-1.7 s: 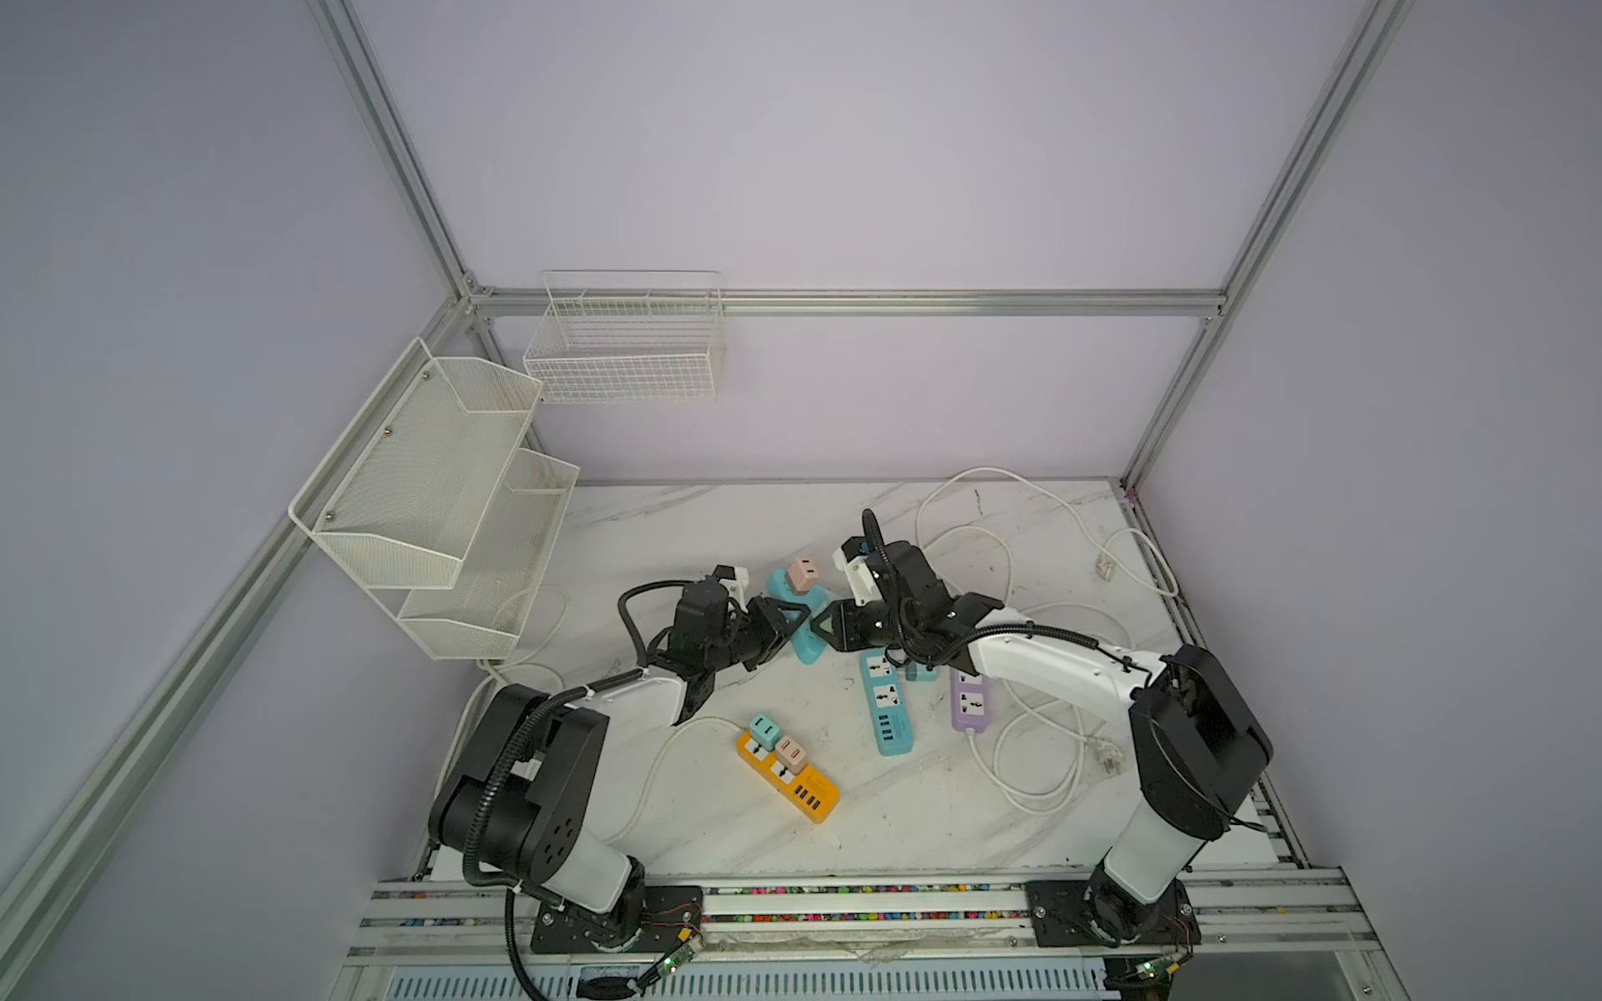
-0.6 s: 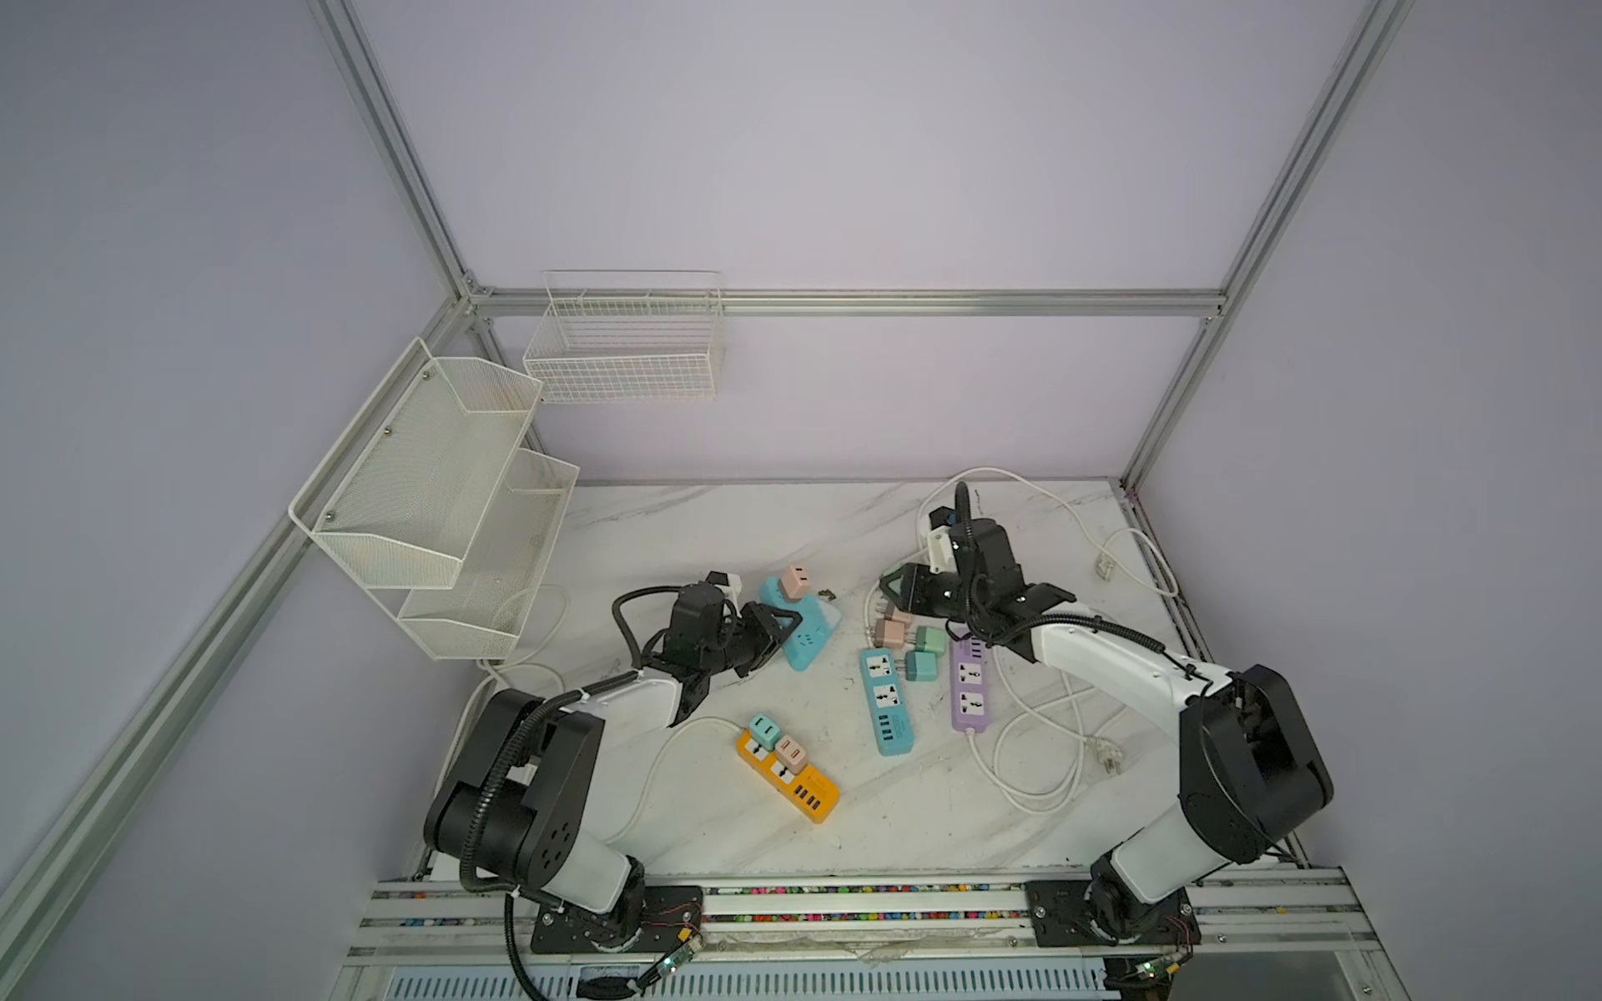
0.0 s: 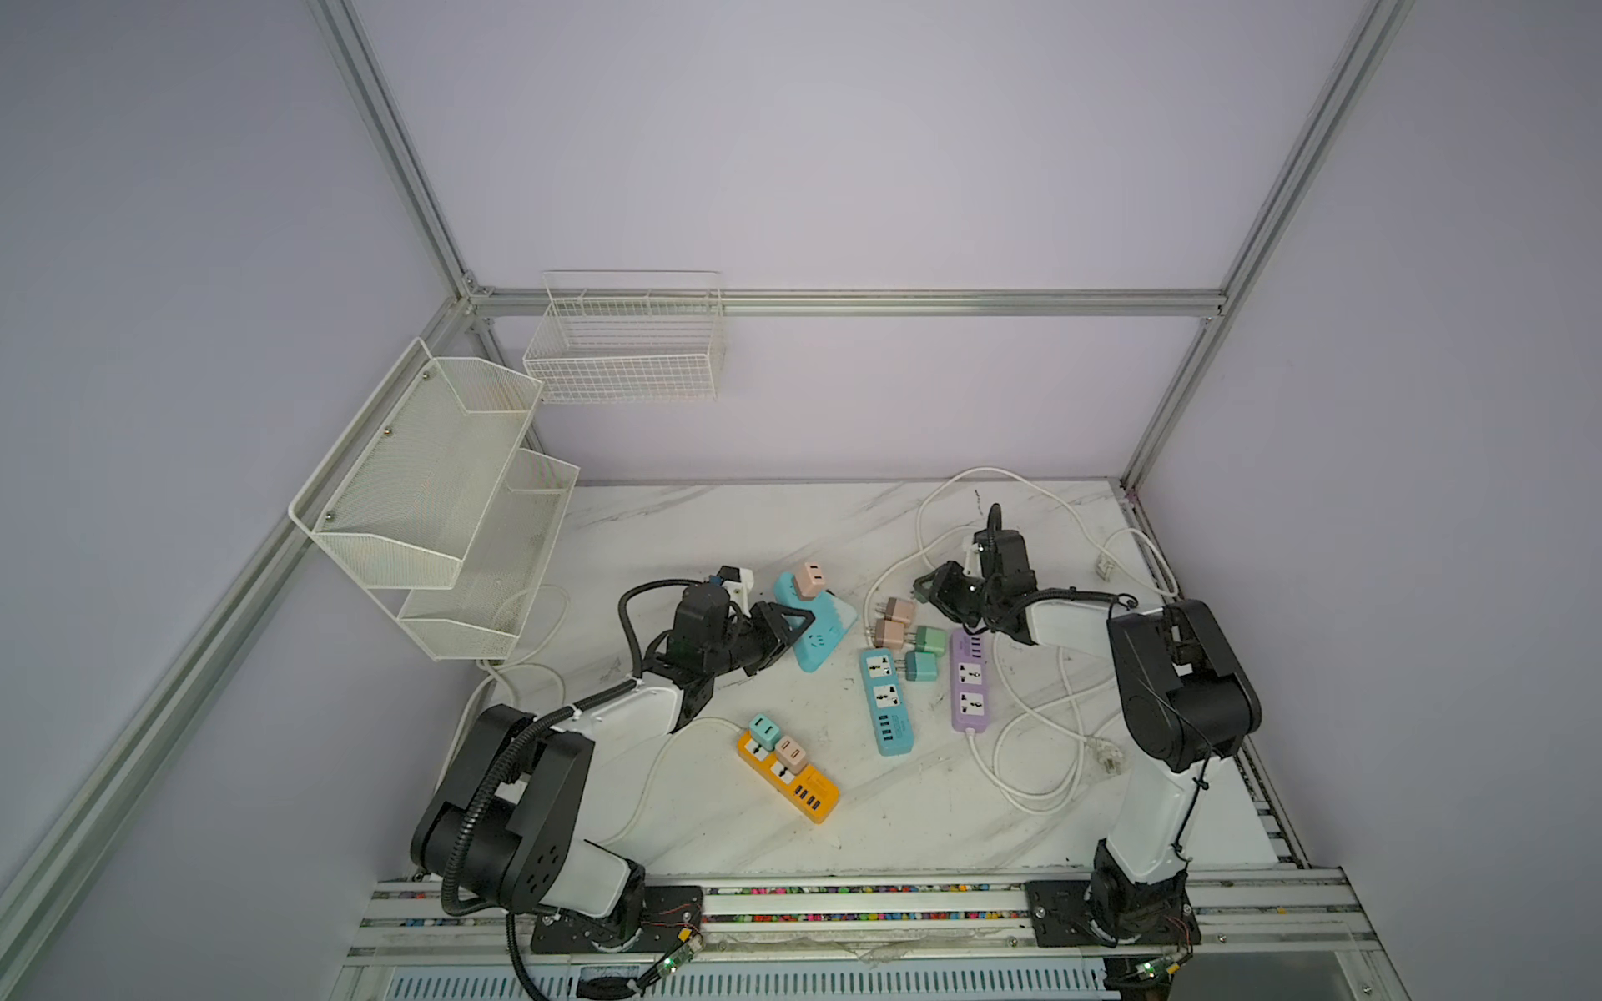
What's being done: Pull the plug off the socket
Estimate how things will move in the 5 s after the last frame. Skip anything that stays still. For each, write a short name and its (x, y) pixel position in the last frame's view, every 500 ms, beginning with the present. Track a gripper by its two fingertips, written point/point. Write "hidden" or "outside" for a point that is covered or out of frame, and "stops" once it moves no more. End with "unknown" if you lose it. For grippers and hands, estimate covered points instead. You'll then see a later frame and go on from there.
pink cube plug: (809, 578) (812, 581) (816, 583) (820, 592) (824, 601) stops
robot's right gripper: (915, 584)/(926, 593) (910, 572)/(922, 583) (915, 577)/(935, 592) (908, 565)/(936, 575) (845, 606)/(877, 609) (808, 614)/(842, 620) (804, 607)/(829, 612) (810, 611)/(827, 614) (816, 608)/(830, 609) stops

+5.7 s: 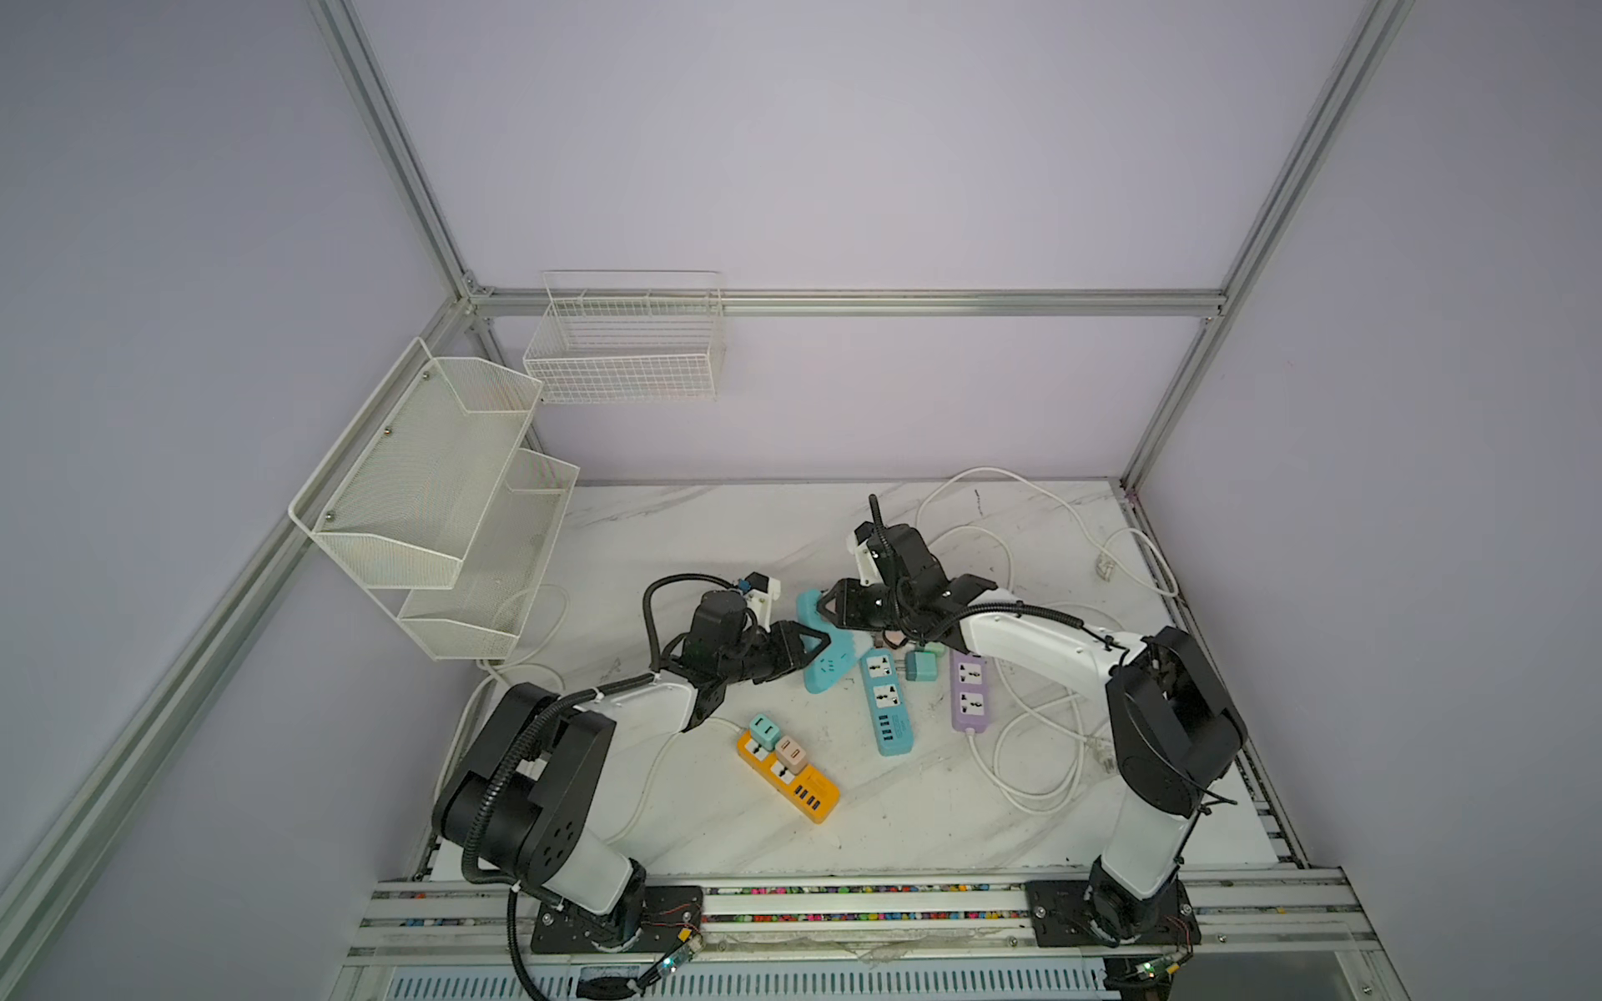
pink cube plug: (831, 606) (825, 603) (813, 600) (829, 590) (927, 581) (942, 597) stops
robot's right gripper: (821, 605)/(834, 607) (820, 607)/(833, 608) (819, 603)/(833, 604) (792, 600)/(807, 598) (927, 576)/(938, 583) (932, 599)/(942, 606) (926, 601)/(936, 608) (924, 598)/(938, 605) (926, 598)/(950, 608) (937, 579)/(967, 590) (900, 591)/(935, 594)

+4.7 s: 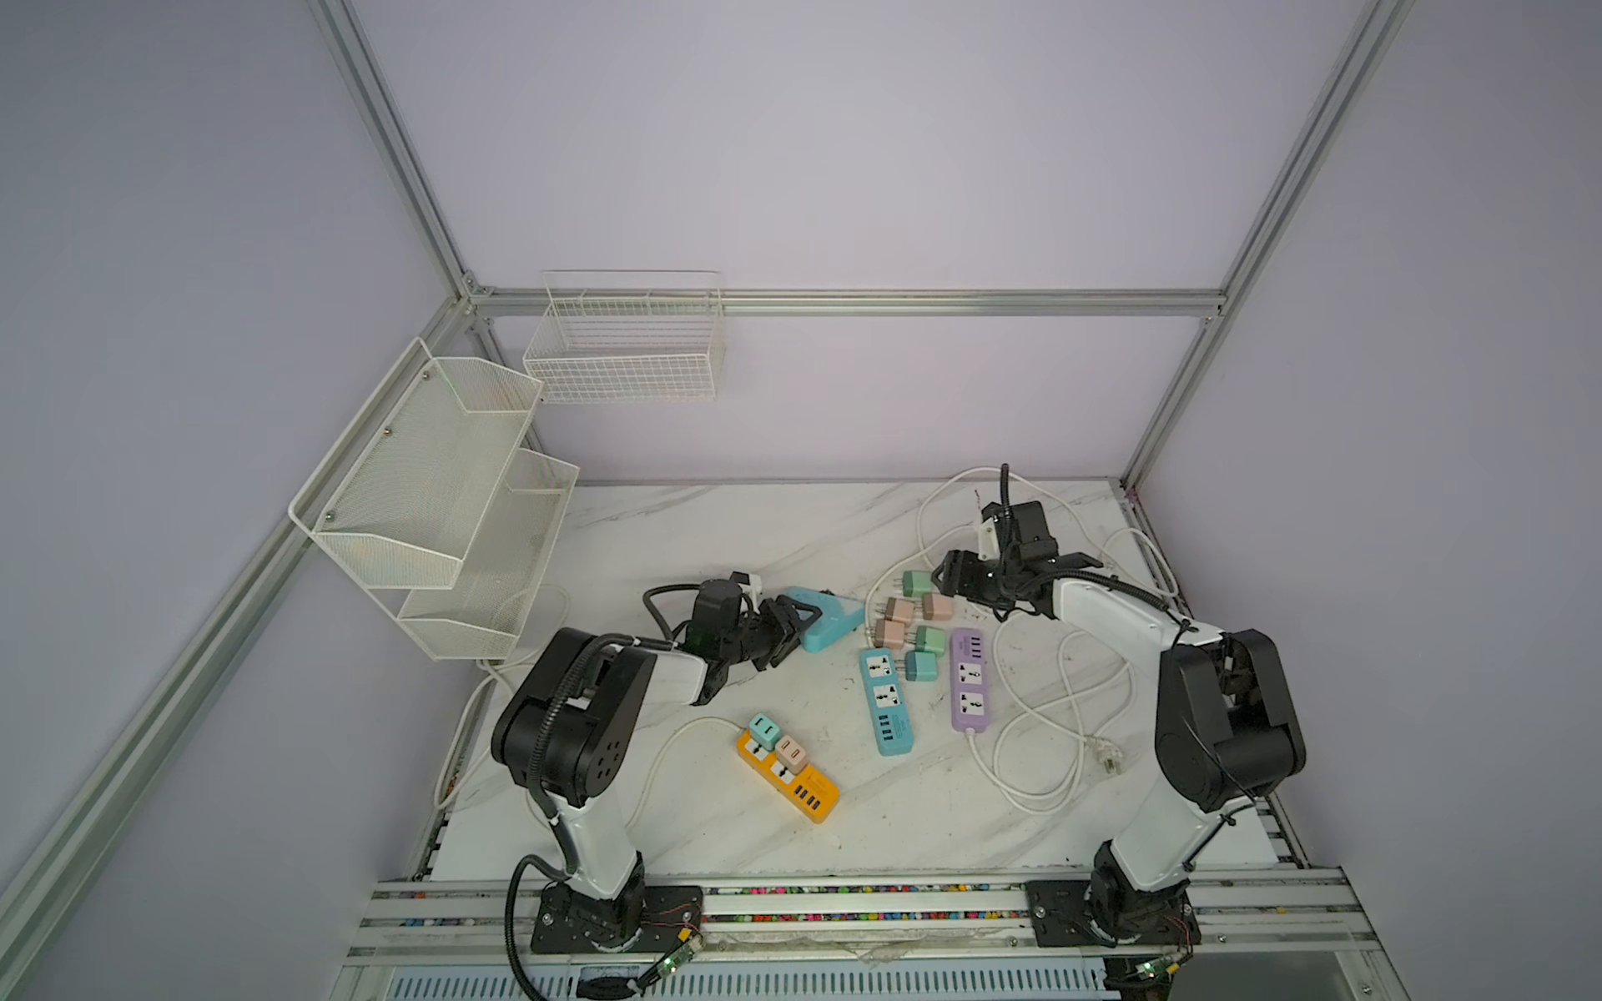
robot's left gripper: (805, 633)/(820, 611) (790, 655)/(811, 629) (771, 650)/(797, 626) (731, 655)/(761, 634) (709, 727)/(737, 707) (716, 765)/(737, 746) (737, 772)/(758, 753) (745, 762)/(763, 745) stops
robot's right gripper: (932, 577)/(964, 586) (886, 603)/(923, 603) (858, 626)/(896, 620) (817, 695)/(856, 680) (783, 775)/(822, 748) (786, 778)/(818, 754) (778, 766)/(801, 747) (777, 751)/(794, 737) stops

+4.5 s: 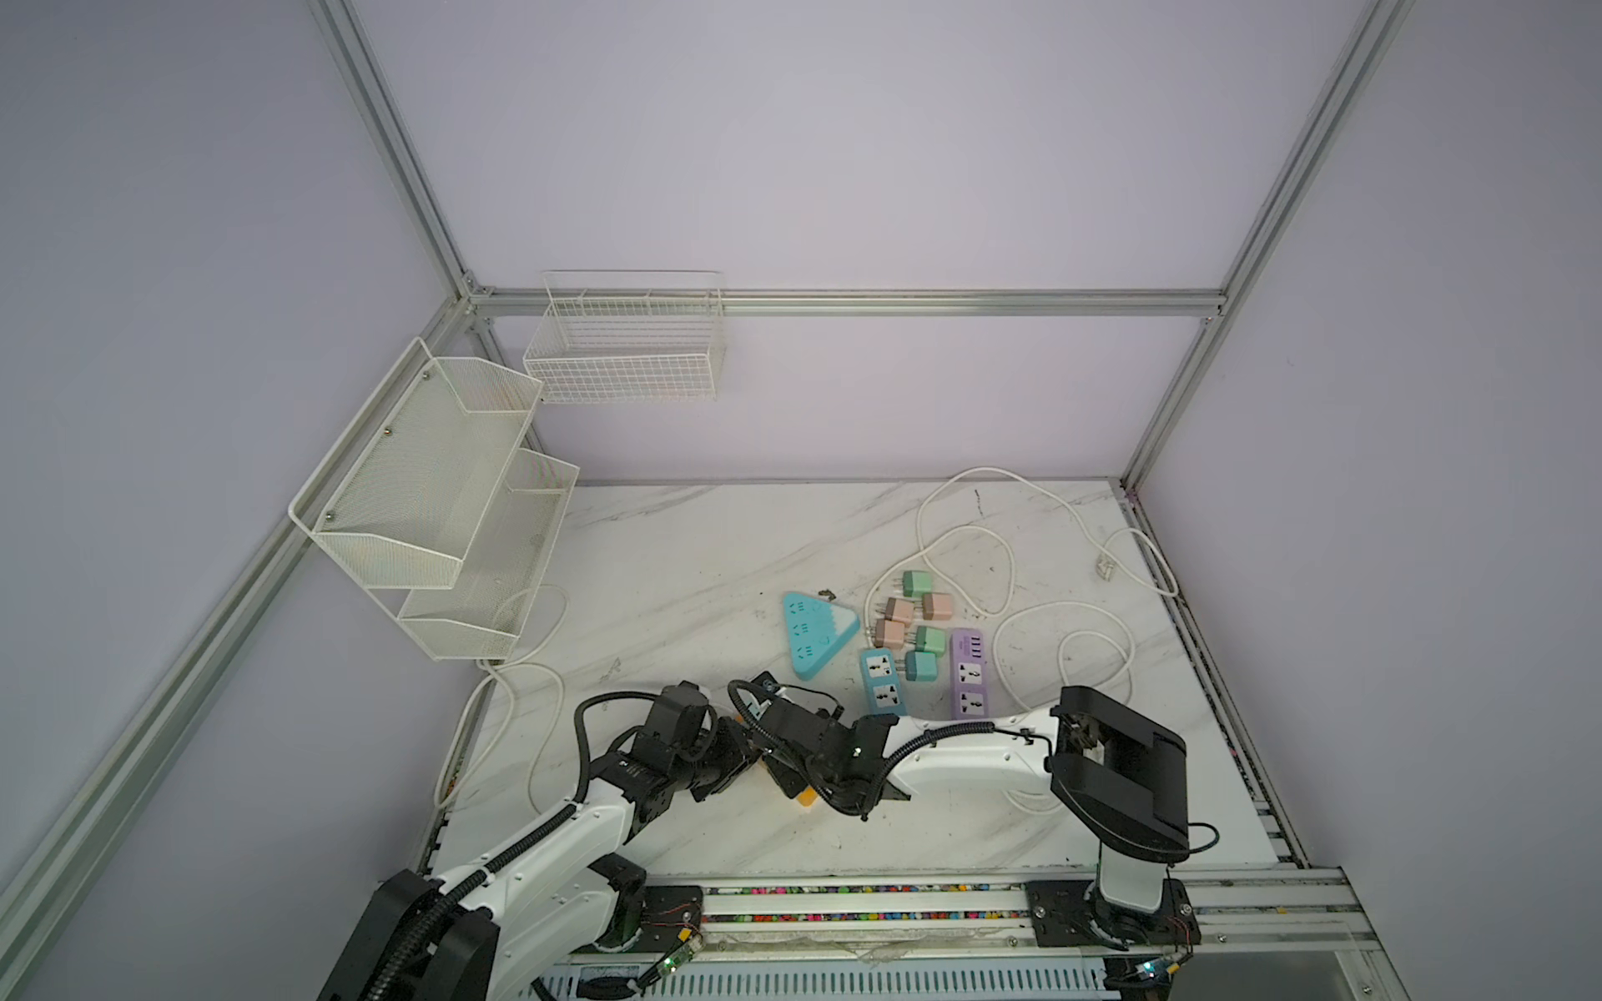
robot's left gripper: (751, 758)/(765, 746) (753, 759)/(766, 747) (758, 758)/(771, 748) (763, 755)/(774, 746) (764, 751)/(775, 742) (756, 740)/(769, 730) (744, 736)/(759, 727) (736, 732)/(753, 721) (733, 731)/(751, 719) (730, 730)/(749, 717) (729, 721)/(745, 706)
robot's right gripper: (773, 746)/(788, 734) (776, 743)/(790, 732) (785, 741)/(799, 730) (786, 738)/(800, 727) (797, 674)/(812, 666) (825, 661)/(840, 660) (831, 671)/(845, 672) (832, 676)/(845, 678) (826, 673)/(849, 674) (823, 675)/(857, 668) (782, 716)/(817, 693)

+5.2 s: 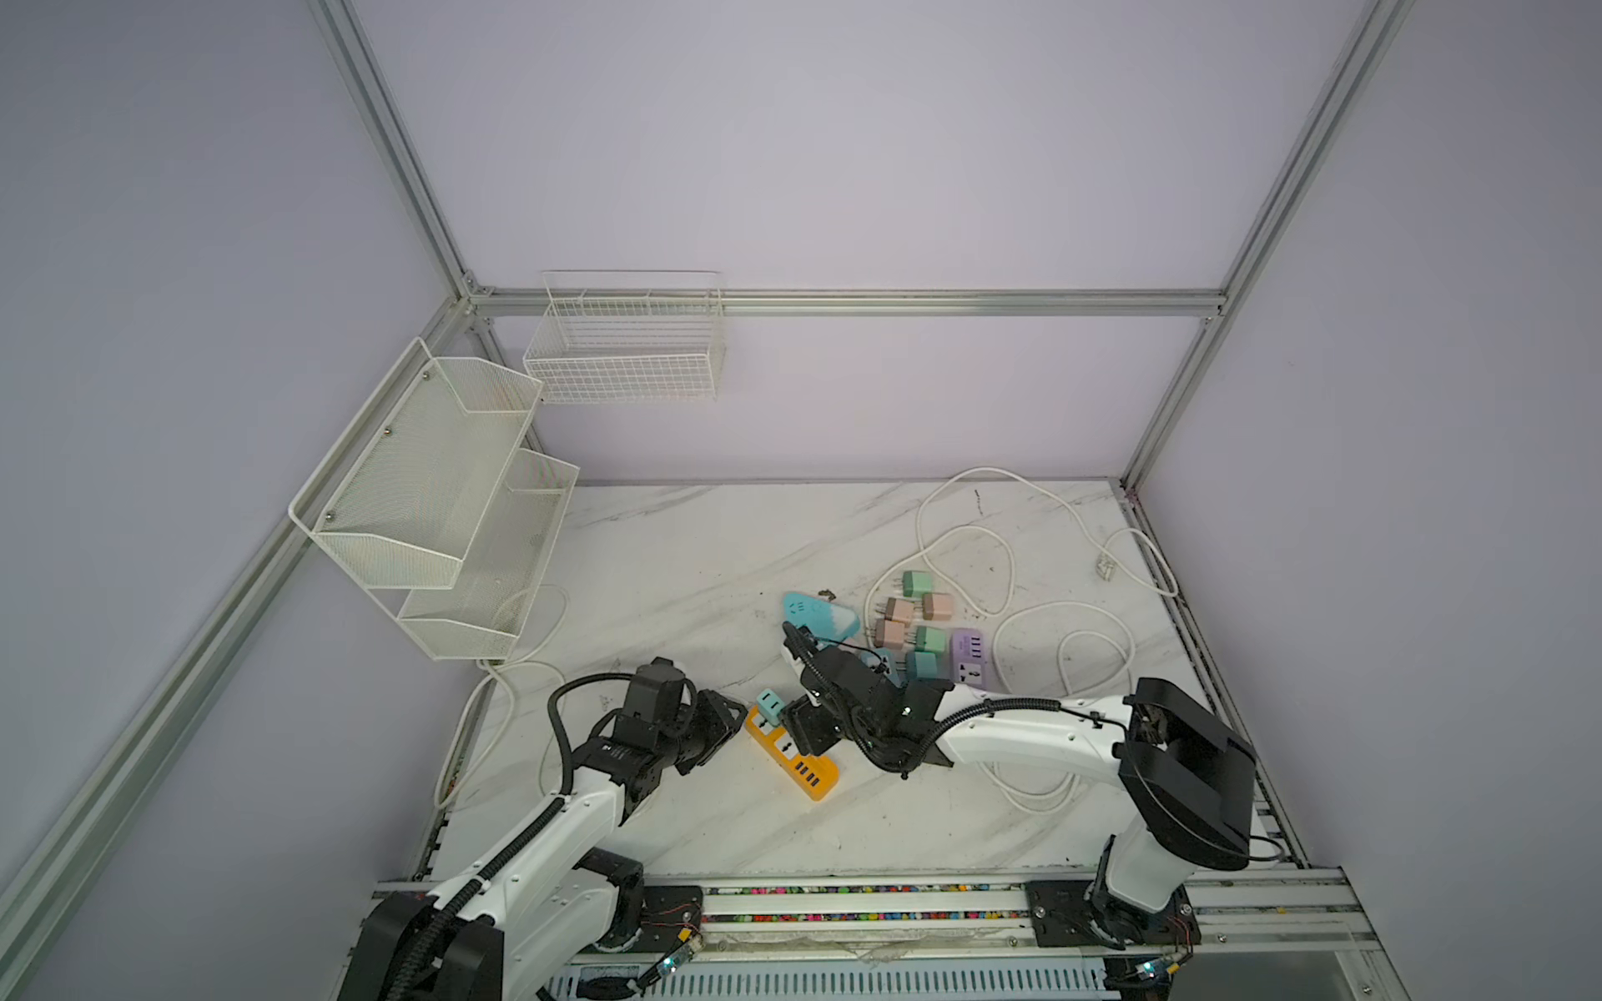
teal cube plug: (771, 708) (771, 708) (771, 708) (771, 708) (771, 708) (771, 708) (771, 708) (786, 702) (811, 693) (820, 703) (815, 706)
robot's right gripper: (780, 718)/(814, 694) (768, 717)/(799, 693) (764, 720)/(788, 700) (763, 721)/(780, 707) (765, 719)/(777, 708) (765, 719)/(778, 708) (764, 715)/(777, 704) (760, 693)/(774, 683) (805, 687)/(819, 683) (811, 710)/(825, 709) (804, 710)/(817, 710)

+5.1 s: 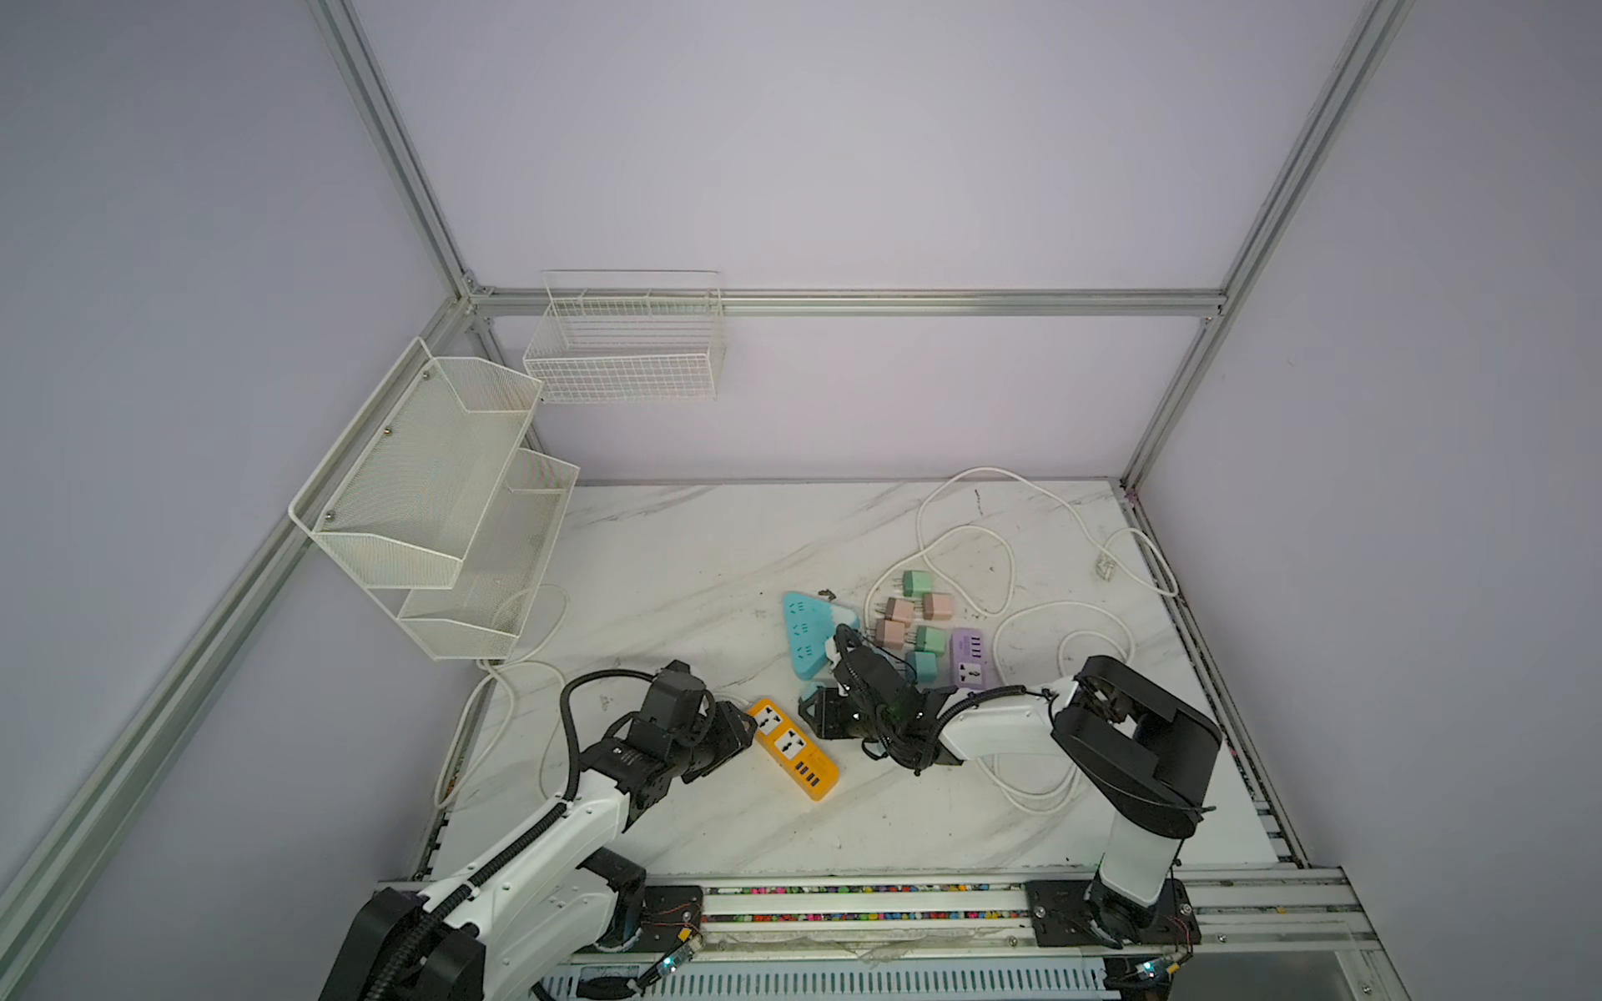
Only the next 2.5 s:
robot's left gripper: (734, 738)/(756, 723) (729, 738)/(754, 720) (697, 713)/(736, 692) (577, 646)/(636, 613) (576, 634)/(638, 616) (608, 619)/(670, 613)
robot's right gripper: (803, 709)/(816, 709) (799, 704)/(827, 704) (818, 639)/(869, 638) (1077, 539)/(1133, 572) (1056, 571)/(1111, 591) (1015, 574)/(1072, 580)

